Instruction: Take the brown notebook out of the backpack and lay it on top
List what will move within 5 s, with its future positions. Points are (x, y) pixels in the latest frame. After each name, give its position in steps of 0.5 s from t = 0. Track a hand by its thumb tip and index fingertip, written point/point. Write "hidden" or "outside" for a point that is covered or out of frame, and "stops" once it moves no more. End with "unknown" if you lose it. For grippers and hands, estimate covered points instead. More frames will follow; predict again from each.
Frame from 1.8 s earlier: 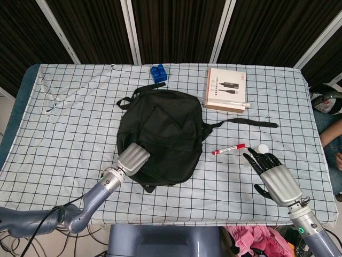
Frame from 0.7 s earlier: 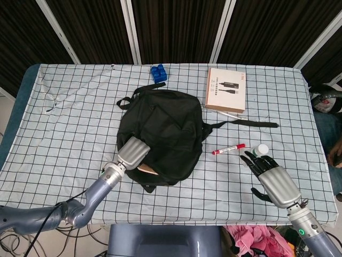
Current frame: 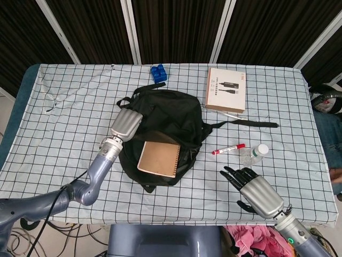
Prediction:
left robot hand: (142, 118)/(140, 112) (139, 108)/(136, 103) (144, 110)/(141, 104) (143, 107)/(140, 102) (142, 106)/(139, 101) (141, 107)/(138, 102) (141, 108)/(138, 103) stops
right robot hand: (237, 201)/(220, 171) (211, 185)/(191, 162) (196, 173)/(172, 152) (186, 172)/(163, 154) (179, 170)/(158, 154) (174, 169)/(154, 155) (170, 171)/(149, 160) (168, 169)/(150, 161) (167, 165)/(151, 156) (164, 163)/(151, 155) (161, 161)/(152, 156)
human hand: outside outside (331, 172)/(330, 178) (332, 172)/(330, 178) (332, 173)/(330, 178) (331, 171)/(330, 177) (330, 167)/(330, 172) (328, 159)/(328, 164) (327, 155)/(327, 159) stops

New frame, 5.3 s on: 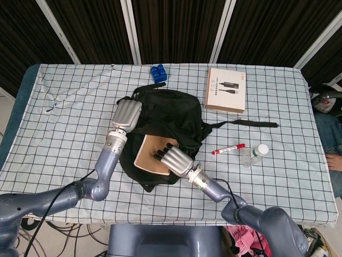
brown spiral notebook: (156, 154) (156, 152) (156, 153) (168, 162) (217, 137) (247, 109) (229, 104) (194, 113) (182, 130) (175, 132) (174, 132)
left robot hand: (142, 110)/(139, 104) (141, 110)/(138, 105) (140, 111)/(137, 105) (141, 113)/(139, 108) (142, 115)/(139, 110) (142, 125)/(143, 116) (134, 138)/(143, 116) (112, 140)/(124, 101) (114, 136)/(123, 99) (113, 134)/(121, 97) (92, 144)/(98, 108)
right robot hand: (160, 160)/(154, 156) (161, 158)/(158, 157) (165, 161)/(163, 155) (182, 166)/(179, 159) (231, 144)/(229, 136) (262, 119)/(261, 111) (243, 113)/(242, 105) (208, 119)/(205, 112) (184, 138)/(179, 135) (197, 149)/(184, 129) (259, 154)/(253, 120)

